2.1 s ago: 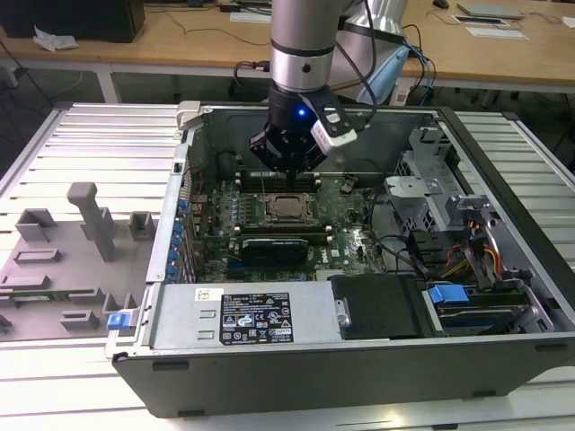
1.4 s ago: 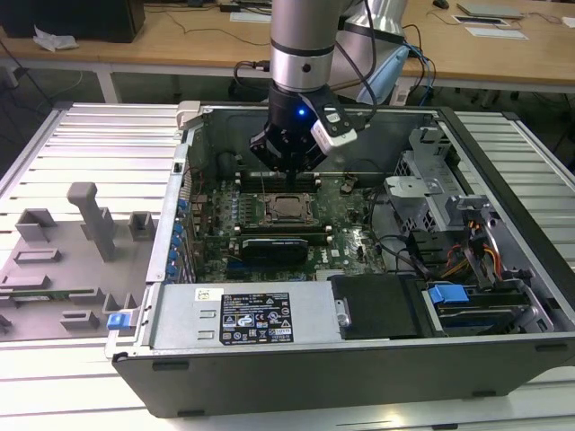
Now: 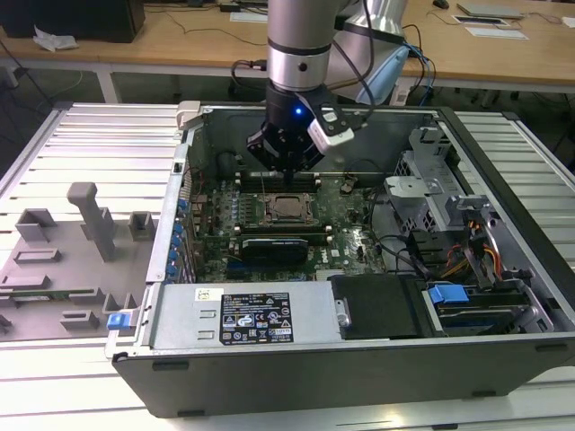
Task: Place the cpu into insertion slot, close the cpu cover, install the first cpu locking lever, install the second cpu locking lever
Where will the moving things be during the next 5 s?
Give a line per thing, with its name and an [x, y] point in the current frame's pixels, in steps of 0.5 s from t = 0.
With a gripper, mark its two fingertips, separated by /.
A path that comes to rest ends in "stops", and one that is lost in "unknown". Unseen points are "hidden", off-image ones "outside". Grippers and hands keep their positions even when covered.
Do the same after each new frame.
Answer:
gripper: [287, 188]/[287, 188] [284, 188]/[284, 188] [282, 188]/[282, 188] [280, 188]/[280, 188] [278, 188]/[278, 188] [272, 187]/[271, 187] [268, 187]/[268, 187] [268, 187]/[268, 187] [268, 187]/[267, 187] [266, 187]/[265, 187] [261, 185]/[260, 185]

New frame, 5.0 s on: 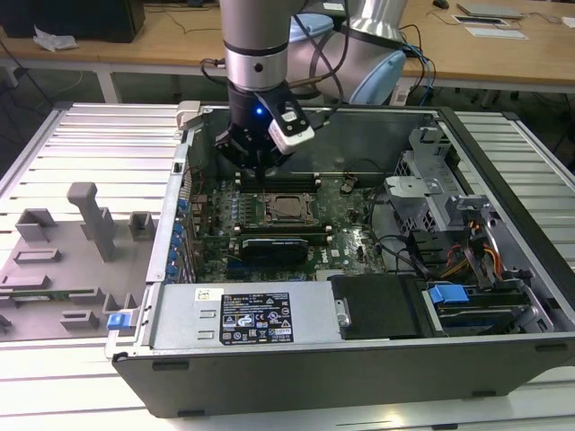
metal cpu locking lever: [262, 183] [262, 183] [262, 183] [262, 183] [263, 183] [268, 183] [279, 185] [283, 186] stops
gripper: [261, 185]/[260, 185] [256, 181]/[256, 181] [254, 176]/[253, 176] [253, 171]/[252, 171] [256, 171]/[255, 171] [261, 171]/[260, 171] [264, 171]/[264, 171] [268, 171]/[268, 171] [274, 171]/[274, 171] [282, 171]/[281, 172] [284, 172]/[284, 172]

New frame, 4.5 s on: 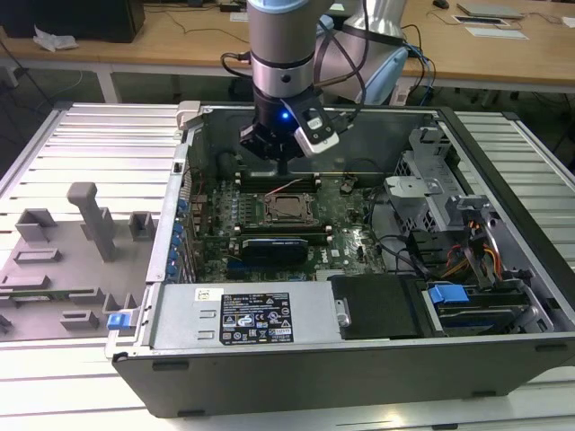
gripper: [282, 171]/[281, 172] [284, 172]/[284, 172] [286, 173]/[286, 173] [289, 174]/[289, 175] [292, 176]/[291, 176] [292, 176]/[292, 176] [294, 178]/[294, 178] [298, 179]/[297, 179] [301, 180]/[301, 180] [304, 181]/[304, 181] [306, 182]/[306, 182]

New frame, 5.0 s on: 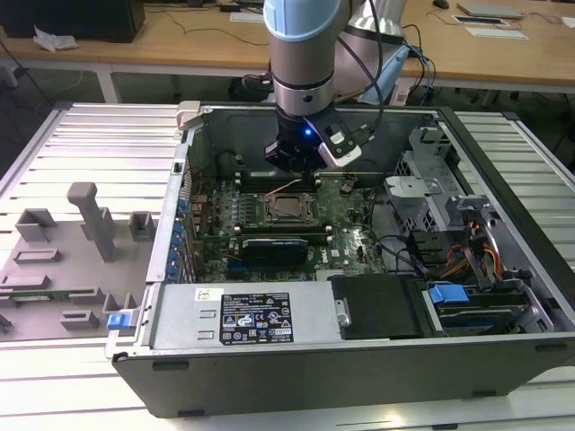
gripper: [306, 182]/[306, 182] [306, 185]/[306, 185] [306, 184]/[306, 185] [304, 184]/[304, 184] [302, 184]/[302, 184] [302, 184]/[302, 184] [301, 182]/[301, 182] [297, 181]/[297, 181] stops

